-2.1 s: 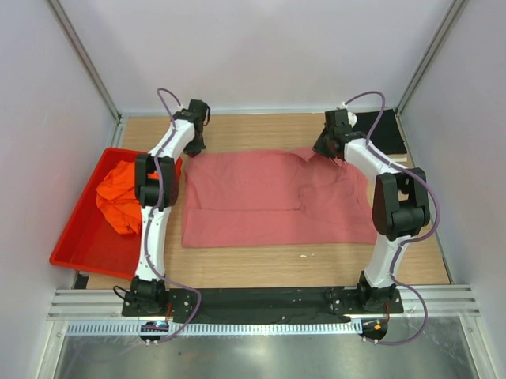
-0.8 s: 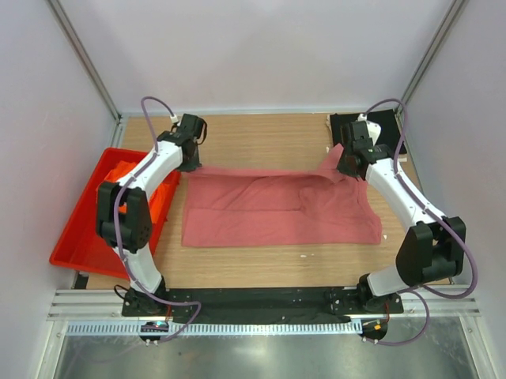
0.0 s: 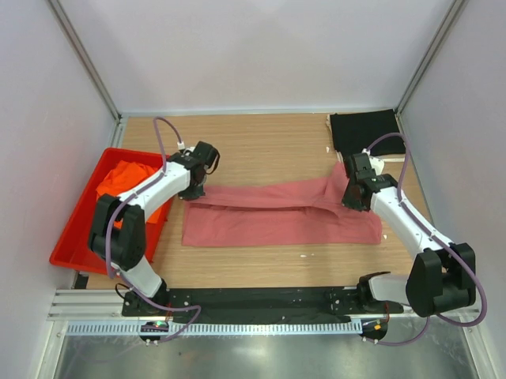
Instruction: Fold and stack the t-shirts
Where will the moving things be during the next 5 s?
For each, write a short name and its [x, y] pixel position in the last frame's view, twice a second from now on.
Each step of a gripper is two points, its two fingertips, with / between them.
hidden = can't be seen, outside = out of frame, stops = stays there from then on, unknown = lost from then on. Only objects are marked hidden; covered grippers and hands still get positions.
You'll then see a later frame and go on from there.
robot's left gripper: [187, 199]/[187, 199] [184, 210]/[184, 210] [185, 206]/[194, 206] [193, 187]/[203, 186] [194, 192]/[202, 192] [193, 193]/[200, 193] [194, 181]/[203, 181] [209, 194]/[218, 194] stops
robot's right gripper: [351, 206]/[351, 206] [344, 216]/[350, 219] [351, 195]/[359, 199] [337, 170]/[349, 175] [330, 168]/[338, 170] [347, 174]/[347, 174] [357, 167]/[364, 172] [357, 201]/[363, 207] [356, 202]/[361, 208] [356, 206]/[358, 208] [360, 208]/[360, 208]

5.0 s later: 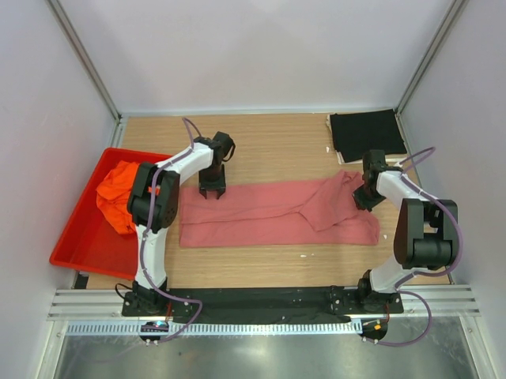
robot's left gripper: [208, 198]/[217, 197] [208, 198]/[217, 197] [208, 197]/[217, 197] [207, 197]/[216, 197] [207, 197]/[216, 197] [207, 197]/[216, 197] [228, 187]/[237, 186] [292, 226]/[297, 225] [304, 228]/[310, 227] [311, 228]/[317, 226] [316, 226]/[317, 226]
robot's right gripper: [360, 208]/[360, 208] [360, 206]/[361, 207] [361, 205]/[361, 205] [368, 210]/[368, 210] [369, 223]/[369, 223] [370, 230]/[370, 230] [367, 230]/[367, 230] stops

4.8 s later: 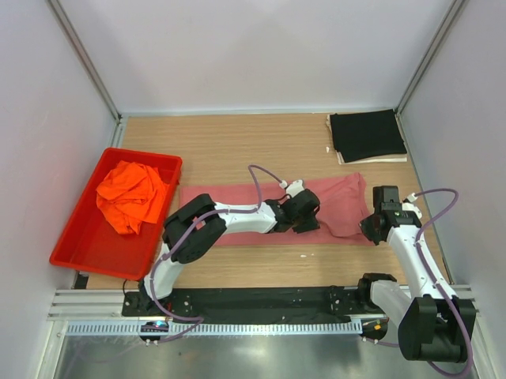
robot's left gripper: [314, 227]/[319, 225] [312, 227]/[312, 227] [316, 229]/[316, 229] [317, 239]/[317, 239] [316, 239]/[316, 239] [312, 241]/[314, 240] [308, 236]/[314, 233] [283, 215]/[293, 212] [256, 202]/[268, 199] [255, 205]/[266, 202] [253, 205]/[265, 202]
robot's right gripper: [365, 232]/[365, 232] [370, 230]/[370, 230] [372, 230]/[372, 230] [373, 234]/[373, 234] [369, 218]/[369, 218] [357, 198]/[357, 198] [350, 194]/[351, 195] [342, 186]/[353, 193] [323, 220]/[337, 231] [318, 222]/[331, 233] [314, 219]/[327, 230]

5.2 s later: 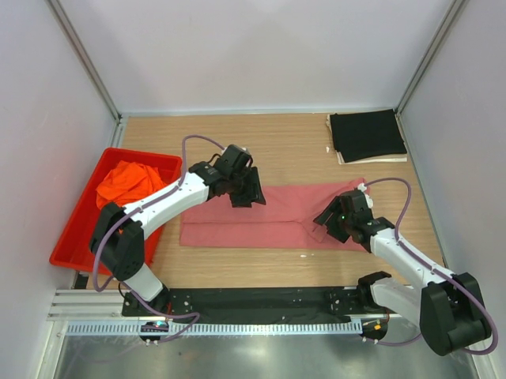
robot's left gripper: [253, 205]/[265, 202] [254, 205]/[265, 201] [253, 206]/[265, 202] [253, 206]/[265, 203] [252, 208]/[263, 205] [252, 208]/[263, 205] [252, 208]/[263, 205] [251, 208]/[263, 204] [251, 208]/[263, 205] [250, 212]/[262, 208] [283, 221]/[284, 221]
robot's right gripper: [315, 221]/[327, 231] [318, 223]/[330, 233] [317, 222]/[328, 231] [311, 203]/[323, 213] [313, 206]/[325, 215] [314, 220]/[327, 229] [310, 222]/[323, 231] [303, 214]/[316, 222] [297, 207]/[309, 215] [289, 202]/[302, 209] [324, 188]/[329, 191]

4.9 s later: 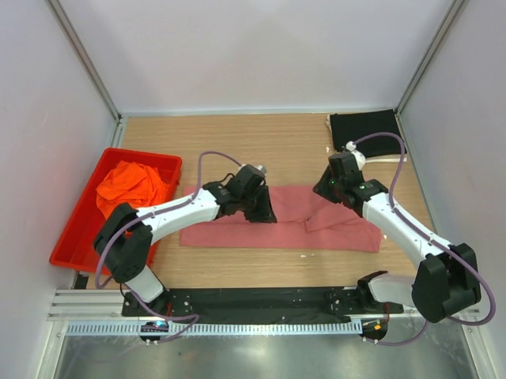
pink t-shirt: [279, 217] [279, 217] [279, 217] [279, 217] [281, 216] [285, 217] [284, 221] [277, 221] [259, 208] [249, 195] [250, 197]
robot's left gripper: [273, 220]/[276, 220] [319, 217]/[319, 217] [306, 223]/[306, 223] [294, 210]/[297, 209] [242, 200]/[246, 200] [220, 231]/[223, 231] [212, 254]/[216, 253] [206, 227]/[214, 224] [196, 219]/[207, 216] [211, 222]/[221, 219] [223, 240]/[230, 239]
robot's right gripper: [315, 188]/[321, 191] [347, 196]/[350, 198] [360, 218]/[362, 221] [359, 198]/[364, 203] [358, 203]/[362, 207] [367, 189]/[373, 194] [351, 197]/[360, 208] [331, 185]/[342, 193] [286, 156]/[297, 159] [279, 129]/[292, 131] [301, 126]/[311, 129]

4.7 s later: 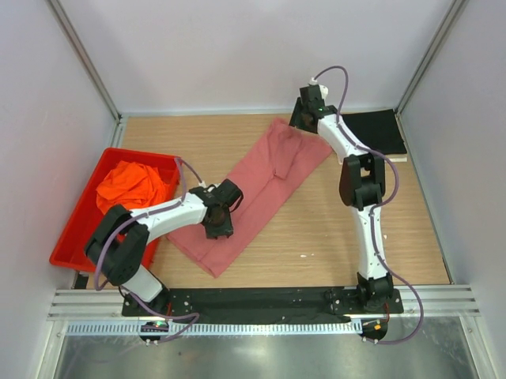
pink t-shirt: [249, 195] [251, 198] [252, 199] [259, 194] [263, 192] [263, 192] [263, 192] [266, 194] [275, 202] [278, 205] [279, 205]
robot's left gripper: [219, 237]/[227, 235] [228, 244]/[235, 242] [228, 249]/[236, 247] [246, 225]/[257, 223] [209, 201]/[220, 198] [208, 190]/[218, 186] [202, 196]/[212, 193] [200, 205]/[211, 203] [221, 244]/[232, 243] [232, 257]/[243, 257] [227, 264]/[233, 264]
robot's right gripper: [292, 124]/[304, 127] [314, 145]/[322, 149] [322, 146]/[327, 148] [324, 131]/[325, 131] [321, 137]/[333, 143] [293, 210]/[307, 217] [265, 244]/[279, 249] [275, 252]/[275, 252] [306, 263]/[310, 264] [295, 273]/[301, 274] [304, 282]/[310, 283]

